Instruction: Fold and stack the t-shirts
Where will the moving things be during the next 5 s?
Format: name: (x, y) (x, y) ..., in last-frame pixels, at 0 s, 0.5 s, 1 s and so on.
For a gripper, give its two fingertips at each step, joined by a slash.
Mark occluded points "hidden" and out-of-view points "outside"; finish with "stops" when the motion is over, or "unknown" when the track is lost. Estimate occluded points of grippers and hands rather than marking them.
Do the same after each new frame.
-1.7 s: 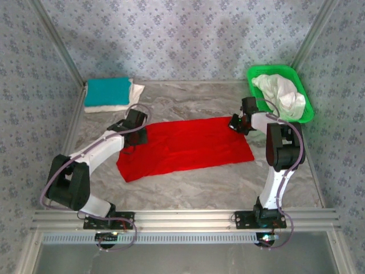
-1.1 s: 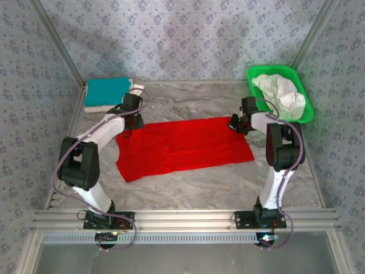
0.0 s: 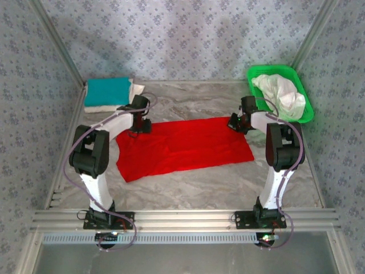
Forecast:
robot's left gripper: (140, 130)/(147, 130) (137, 125)/(146, 124) (139, 134)/(146, 134) (139, 131)/(146, 130) (140, 131)/(146, 130) (143, 131)/(144, 131) (145, 136)/(145, 136) (145, 137)/(145, 137) (145, 137)/(145, 137) (138, 136)/(147, 136) (134, 136)/(145, 135)
robot's right gripper: (230, 127)/(230, 127) (230, 127)/(230, 127) (230, 127)/(230, 127) (228, 125)/(232, 127) (229, 121)/(233, 123) (229, 121)/(233, 123) (229, 120)/(234, 123) (229, 120)/(234, 123) (228, 120)/(233, 123) (221, 121)/(226, 123) (223, 121)/(228, 123)

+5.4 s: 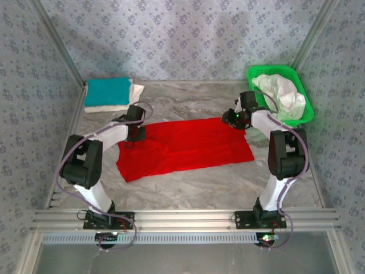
robot's left gripper: (137, 136)/(137, 136) (133, 122)/(136, 122) (126, 132)/(134, 130) (128, 137)/(137, 134) (133, 131)/(133, 130) (131, 122)/(132, 122) (123, 119)/(136, 115) (146, 117)/(155, 116) (151, 135)/(158, 135) (152, 133)/(153, 133) (148, 143)/(156, 142)

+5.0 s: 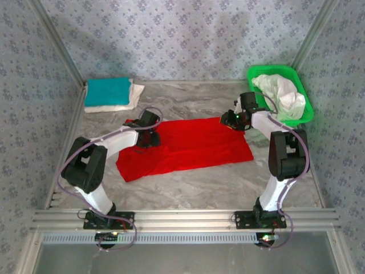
robot's left gripper: (148, 143)/(156, 142) (144, 135)/(154, 134) (149, 137)/(149, 137) (147, 143)/(150, 143) (145, 143)/(154, 142) (150, 144)/(151, 144) (151, 147)/(151, 147) (149, 144)/(152, 144) (136, 144)/(138, 143) (127, 134)/(137, 131) (131, 132)/(133, 131)

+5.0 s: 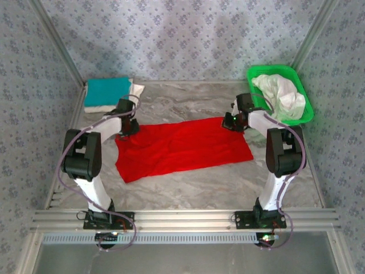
red t-shirt: (181, 147) (181, 147) (180, 146) (179, 146) (183, 146) (188, 145) (188, 144) (189, 143) (191, 143) (197, 141) (199, 132)
robot's left gripper: (131, 131)/(133, 131) (129, 121)/(130, 121) (122, 122)/(130, 120) (134, 130)/(139, 128) (139, 138)/(143, 136) (166, 112)/(170, 110) (152, 87)/(156, 85) (160, 115)/(164, 114) (159, 124)/(163, 122) (175, 106)/(178, 105) (166, 103)/(173, 102)
robot's right gripper: (223, 126)/(224, 126) (227, 129)/(227, 129) (230, 132)/(230, 132) (219, 122)/(219, 122) (225, 132)/(225, 132) (222, 153)/(222, 153) (217, 161)/(218, 161) (199, 118)/(200, 118) (200, 125)/(200, 125) (208, 129)/(208, 129) (211, 112)/(212, 113)

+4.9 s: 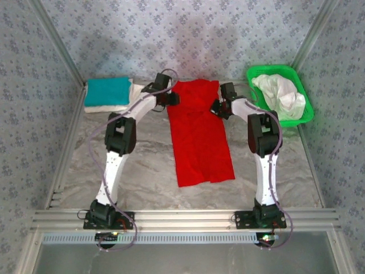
red t-shirt: (199, 132) (198, 131) (196, 132) (191, 136) (189, 138) stops
robot's left gripper: (172, 101)/(177, 101) (174, 124)/(180, 123) (182, 152)/(185, 152) (165, 163)/(170, 162) (157, 177)/(167, 175) (162, 187)/(170, 184) (166, 190)/(173, 188) (170, 188)/(170, 188) (165, 191)/(165, 191) (162, 190)/(162, 190) (161, 188)/(161, 188)
robot's right gripper: (213, 112)/(213, 113) (213, 120)/(213, 120) (217, 157)/(217, 158) (207, 167)/(208, 167) (217, 174)/(224, 178) (219, 184)/(226, 188) (219, 183)/(225, 187) (220, 180)/(226, 184) (220, 181)/(226, 185) (217, 182)/(221, 185) (209, 184)/(214, 187)

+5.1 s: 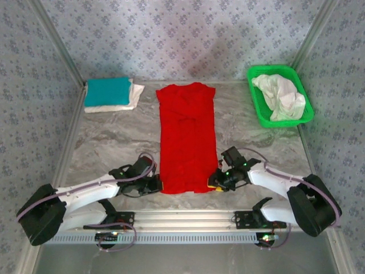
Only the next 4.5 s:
red t-shirt: (188, 138) (188, 139) (188, 138) (189, 130) (189, 123) (189, 121) (189, 121) (189, 121) (188, 123) (187, 132)
robot's left gripper: (161, 188)/(161, 188) (162, 187)/(162, 187) (162, 193)/(162, 193) (164, 154)/(164, 154) (166, 127)/(166, 127) (167, 122)/(167, 122) (159, 111)/(167, 110) (170, 146)/(171, 146) (170, 150)/(170, 150) (168, 163)/(168, 163)
robot's right gripper: (209, 186)/(213, 188) (211, 184)/(212, 184) (213, 192)/(214, 193) (210, 158)/(210, 159) (209, 131)/(209, 132) (208, 124)/(210, 126) (214, 111)/(217, 114) (205, 147)/(206, 147) (205, 150)/(205, 151) (205, 165)/(205, 165)

